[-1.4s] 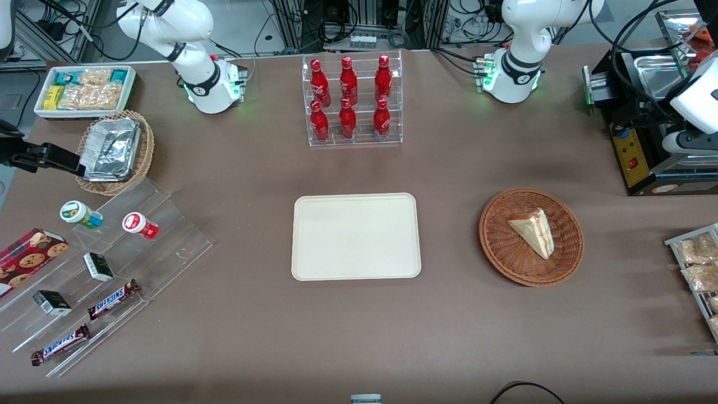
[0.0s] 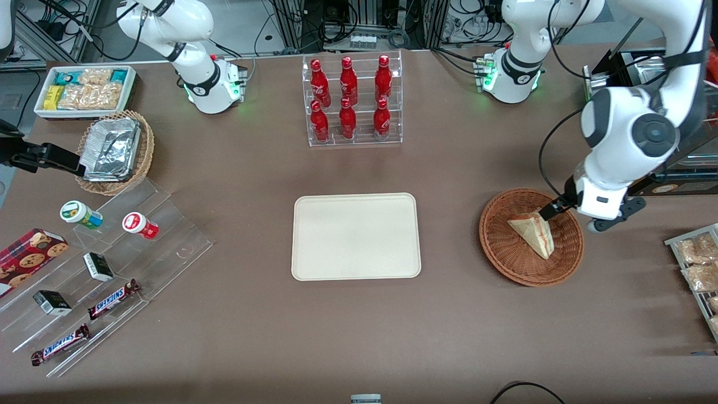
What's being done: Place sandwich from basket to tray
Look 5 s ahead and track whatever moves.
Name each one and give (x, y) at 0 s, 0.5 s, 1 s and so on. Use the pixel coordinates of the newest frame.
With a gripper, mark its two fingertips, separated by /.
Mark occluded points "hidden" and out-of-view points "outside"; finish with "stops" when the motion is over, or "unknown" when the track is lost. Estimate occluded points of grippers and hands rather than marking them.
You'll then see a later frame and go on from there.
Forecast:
triangular sandwich: (535, 231) (535, 234) (535, 235) (525, 231) (503, 223) (451, 215) (378, 223) (363, 232) (353, 238) stops
gripper: (546, 217)/(574, 200) (530, 223)/(555, 207) (525, 224)/(547, 208) (529, 226)/(537, 218) (520, 213)/(524, 209) (441, 188)/(446, 186) (371, 204)/(376, 203) (355, 221)/(360, 220) (346, 225)/(361, 223) (360, 220)/(395, 211) (450, 182)/(492, 171)

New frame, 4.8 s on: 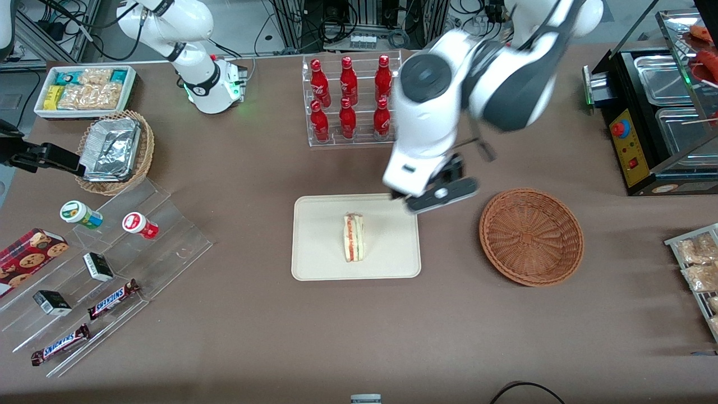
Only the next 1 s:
gripper: (407, 200)/(446, 187) (508, 165)/(554, 159) (610, 137)/(660, 137)

